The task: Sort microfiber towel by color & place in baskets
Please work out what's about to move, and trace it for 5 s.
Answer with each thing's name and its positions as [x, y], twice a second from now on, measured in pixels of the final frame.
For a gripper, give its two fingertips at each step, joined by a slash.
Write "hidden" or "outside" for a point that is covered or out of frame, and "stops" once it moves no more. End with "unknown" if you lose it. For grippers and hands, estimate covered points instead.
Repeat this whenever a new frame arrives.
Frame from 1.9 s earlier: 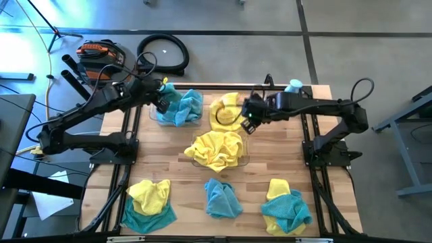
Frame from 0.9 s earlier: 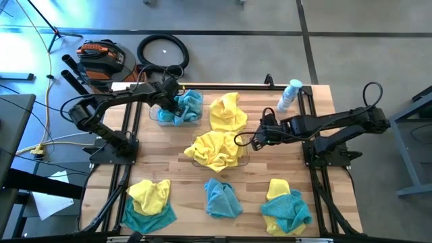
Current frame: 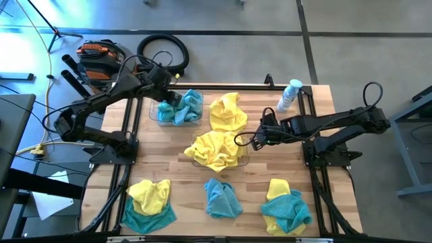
yellow towel: [227, 113] [227, 113] [227, 113] [227, 113] [227, 113] [227, 113] [227, 114] [232, 113] [238, 109] [237, 135] [229, 143]
robot's left gripper: [169, 97]/[174, 99] [172, 109]/[177, 111] [173, 100]/[178, 102] [170, 98]/[175, 101] [175, 121]/[180, 123] [174, 144]/[178, 149] [173, 147]/[177, 152] [173, 146]/[176, 152] [170, 145]/[172, 151] [170, 141]/[172, 148] [171, 141]/[172, 148]
robot's right gripper: [257, 137]/[262, 134] [256, 137]/[261, 134] [256, 137]/[261, 134] [256, 135]/[261, 132] [248, 124]/[252, 120] [229, 114]/[233, 107] [225, 119]/[231, 111] [233, 118]/[233, 117] [245, 107]/[245, 107] [249, 136]/[249, 136] [232, 138]/[232, 138]

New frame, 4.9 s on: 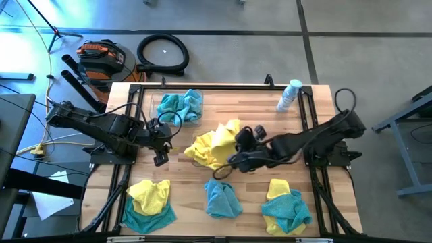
yellow towel: [228, 142] [232, 148] stops
robot's left gripper: [171, 141]/[172, 148] [171, 141]/[172, 148] [171, 141]/[173, 148] [170, 142]/[171, 149] [171, 143]/[173, 150] [172, 143]/[174, 150] [172, 143]/[174, 150] [173, 143]/[174, 149] [175, 149]/[179, 155] [202, 179]/[208, 184] [213, 195]/[219, 198]
robot's right gripper: [233, 140]/[233, 140] [235, 153]/[235, 153] [235, 160]/[238, 158] [242, 154]/[248, 150] [230, 157]/[235, 151] [233, 159]/[237, 153] [233, 156]/[238, 149] [232, 154]/[237, 146] [258, 161]/[264, 155] [274, 167]/[278, 160] [276, 170]/[280, 163]

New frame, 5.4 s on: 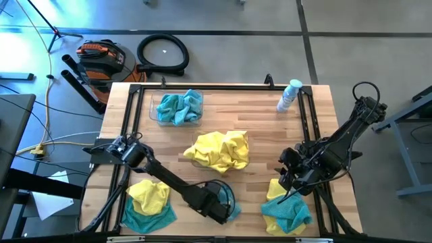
light blue towel: [223, 202] [203, 175] [183, 143] [170, 104] [169, 106] stops
robot's left gripper: [210, 203]/[213, 204] [206, 197]/[206, 197] [179, 139]/[179, 139] [156, 96]/[156, 96] [159, 96]/[159, 96] [163, 109]/[163, 109] [164, 111]/[164, 111] [162, 109]/[166, 112] [159, 98]/[163, 101] [165, 101]/[170, 105] [165, 106]/[170, 109]
robot's right gripper: [275, 169]/[279, 162] [275, 169]/[279, 162] [273, 165]/[278, 158] [273, 157]/[279, 152] [270, 145]/[277, 141] [270, 141]/[277, 138] [269, 141]/[276, 138] [269, 141]/[276, 138] [268, 141]/[275, 138] [268, 139]/[275, 137] [268, 137]/[275, 134]

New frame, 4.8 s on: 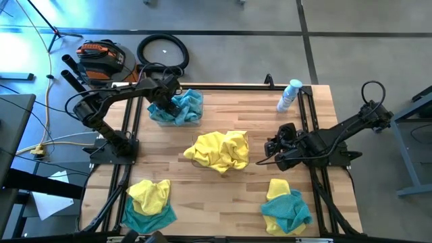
yellow towel: [149, 196] [149, 196] [149, 196] [149, 196] [149, 196] [150, 197] [170, 176] [189, 156] [202, 145] [206, 150] [208, 150]
robot's left gripper: [165, 108]/[170, 110] [165, 97]/[170, 100] [170, 107]/[174, 110] [172, 149]/[176, 151] [150, 183]/[154, 184] [148, 191]/[152, 193] [157, 191]/[157, 191] [181, 160]/[181, 160] [195, 138]/[195, 138] [200, 145]/[200, 145] [202, 150]/[203, 155]
robot's right gripper: [268, 139]/[275, 136] [268, 136]/[275, 134] [268, 138]/[275, 135] [270, 148]/[276, 143] [272, 155]/[277, 149] [272, 159]/[277, 152] [272, 158]/[277, 152] stops

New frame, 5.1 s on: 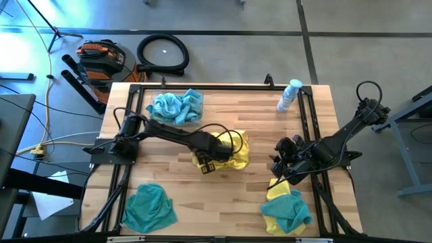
teal towel: [288, 211] [288, 211] [288, 211] [288, 211] [288, 211] [287, 211] [284, 208] [275, 192] [265, 177] [246, 158] [222, 134]
robot's left gripper: [202, 150]/[203, 155] [207, 151]/[208, 156] [206, 148]/[208, 153] [203, 150]/[207, 155] [198, 173]/[200, 179] [199, 171]/[202, 177] [200, 170]/[202, 176] [202, 164]/[205, 170] [206, 156]/[208, 162] [200, 130]/[202, 137] [209, 116]/[210, 123]
robot's right gripper: [270, 156]/[275, 150] [270, 156]/[275, 150] [269, 156]/[274, 150] [270, 160]/[275, 154] [275, 178]/[280, 172] [292, 204]/[298, 198] [288, 207]/[291, 204] [291, 195]/[291, 194] [278, 174]/[278, 174] [258, 149]/[258, 149] [217, 120]/[217, 120]

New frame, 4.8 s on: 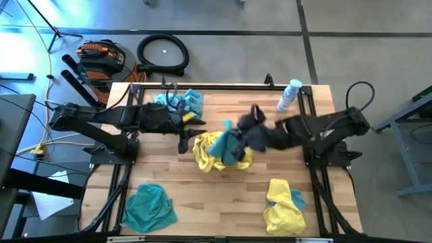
teal towel: [226, 144] [215, 120] [200, 106] [184, 93] [164, 88] [173, 100] [170, 94] [175, 104] [180, 107] stops
robot's left gripper: [206, 124]/[206, 131] [212, 109]/[214, 115] [212, 103]/[212, 104] [193, 84]/[193, 84] [161, 73]/[161, 73] [157, 73]/[157, 73] [170, 86]/[170, 86] [176, 100]/[176, 100] [183, 111]/[185, 112] [183, 109]/[187, 111] [176, 103]/[180, 105]
robot's right gripper: [231, 132]/[231, 132] [209, 115]/[209, 115] [210, 109]/[210, 109] [211, 102]/[212, 102] [214, 106]/[219, 100] [221, 118]/[226, 113] [226, 124]/[232, 118] [233, 125]/[239, 120] [236, 124]/[243, 119] [237, 125]/[244, 119] [242, 127]/[248, 121]

